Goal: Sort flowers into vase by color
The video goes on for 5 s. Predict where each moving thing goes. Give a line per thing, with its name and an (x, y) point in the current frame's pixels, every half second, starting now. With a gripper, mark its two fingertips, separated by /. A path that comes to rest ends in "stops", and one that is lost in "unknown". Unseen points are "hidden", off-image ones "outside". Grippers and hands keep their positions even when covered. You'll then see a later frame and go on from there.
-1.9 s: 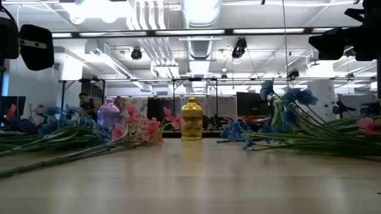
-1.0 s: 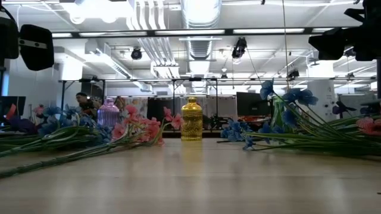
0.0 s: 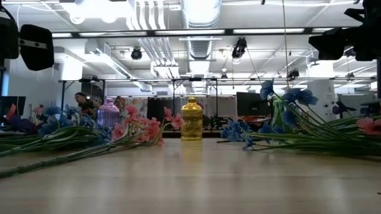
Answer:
robot's right gripper: (342, 52)/(309, 55) (342, 52)/(309, 55) (342, 50)/(309, 56) (335, 15)/(306, 37) (300, 35)/(295, 57) (305, 9)/(296, 35) (302, 3)/(295, 32) (296, 21)/(295, 49) (279, 27)/(284, 56) (283, 48)/(305, 73) (301, 70)/(330, 82)

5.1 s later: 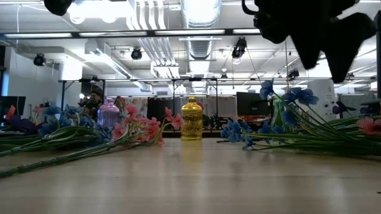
blue flower bunch: (305, 128) (305, 128) (301, 129) (297, 130) (288, 127) (279, 64) (279, 21) (289, 8) (297, 7) (292, 16) (295, 22)
pink flower bunch: (354, 127) (354, 127) (354, 127) (354, 127) (346, 127) (319, 122) (307, 122) (323, 113) (334, 106) (303, 125) (304, 124)
dark purple flower bunch: (362, 128) (362, 128) hidden hidden hidden (348, 139) (349, 139) stops
robot's left gripper: outside outside outside outside outside outside outside outside outside outside (170, 40)/(173, 34)
robot's right gripper: (314, 77)/(342, 88) (348, 109)/(379, 110) (342, 157)/(378, 154) (324, 168)/(355, 171) (353, 199)/(356, 199) (310, 97)/(311, 97) (293, 16)/(293, 17) outside outside (297, 34)/(297, 35) (294, 25)/(294, 26)

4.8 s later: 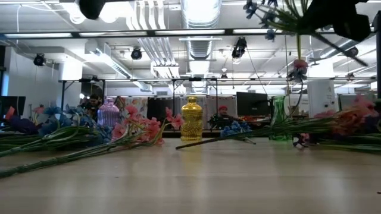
blue flower bunch: (294, 27) (295, 13) (295, 13) (295, 13) (293, 10) (290, 5) (289, 3) (282, 4) (265, 4) (240, 5) (204, 6)
robot's left gripper: outside (199, 74)/(208, 70) (222, 120)/(232, 123) (227, 137)/(236, 143) (230, 142)/(230, 142) (227, 148)/(227, 148) (231, 143)/(234, 144) (231, 100)/(240, 99) (189, 39)/(192, 32) (141, 20)/(142, 13) (120, 19)/(121, 13)
robot's right gripper: (297, 33)/(298, 34) (290, 15)/(290, 16) (290, 16)/(290, 17) (290, 16)/(290, 17) (289, 15)/(289, 16) outside outside outside (269, 10)/(270, 11) (220, 12)/(221, 13) (192, 24)/(192, 25)

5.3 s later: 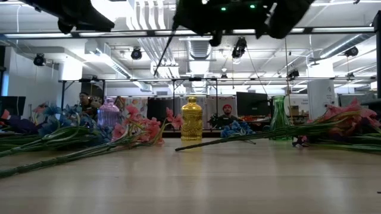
blue flower bunch: (182, 7) (165, 10) (149, 13) (134, 21) (122, 28) (121, 36) (120, 42) (119, 43) (116, 52) (112, 63) (110, 73)
robot's left gripper: (110, 29)/(113, 26) (98, 27)/(102, 23) (88, 25)/(91, 18) stops
robot's right gripper: (173, 22)/(174, 22) (148, 29)/(148, 29) (145, 24)/(145, 25) (127, 36)/(127, 37) (119, 41)/(120, 41) (118, 48)/(118, 49) (117, 55)/(118, 55) (117, 55)/(118, 55) (113, 61)/(121, 63) (110, 67)/(125, 72) (110, 73)/(127, 77)

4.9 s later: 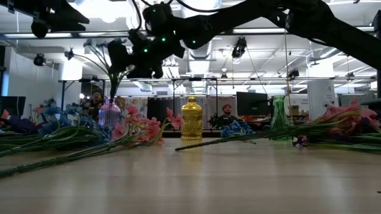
blue flower bunch: (110, 73) (110, 73) (111, 74) (112, 74) (122, 76) stops
robot's left gripper: (86, 28)/(89, 22) (85, 20)/(88, 14) (85, 21)/(88, 15) (88, 22)/(91, 15) (90, 17)/(92, 9) (91, 32)/(91, 21) (80, 46)/(80, 34) (77, 48)/(77, 34) (98, 37)/(96, 23) (111, 30)/(108, 24) (97, 22)/(91, 18)
robot's right gripper: (110, 72)/(127, 76) (113, 71)/(129, 75) (117, 79)/(133, 81) (135, 82)/(150, 83) (145, 79)/(158, 80) (163, 81)/(174, 82) (198, 48)/(205, 50) (269, 41)/(266, 49) (317, 71)/(309, 74) (296, 83)/(317, 93) (289, 67)/(322, 86)

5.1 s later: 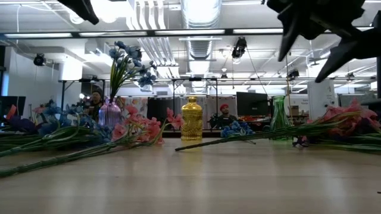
pink flower bunch: (304, 128) (304, 128) (304, 128) (304, 128) (304, 128) (304, 128) (303, 128) (294, 129) (272, 129) (259, 111) (239, 89)
dark purple flower bunch: (351, 138) (351, 138) (351, 138) (351, 138) (351, 138) (351, 138) (351, 138) (348, 138) (337, 137) (329, 137) (319, 137)
robot's left gripper: (94, 21)/(86, 18) (72, 28)/(62, 29) (59, 30)/(48, 27) (59, 33)/(49, 30) (63, 32)/(54, 32) (63, 34)/(53, 36) (64, 35)/(55, 39) (65, 34)/(57, 38) (65, 34)/(57, 38) (65, 34)/(57, 38) (61, 37)/(51, 41)
robot's right gripper: (279, 66)/(314, 85) (244, 69)/(273, 90) (238, 64)/(267, 87) (222, 78)/(250, 101) (224, 95)/(256, 117) (234, 119)/(267, 138) (223, 135)/(253, 152) (241, 144)/(253, 148) (247, 146)/(247, 146) (260, 93)/(260, 93) (247, 42)/(247, 42)

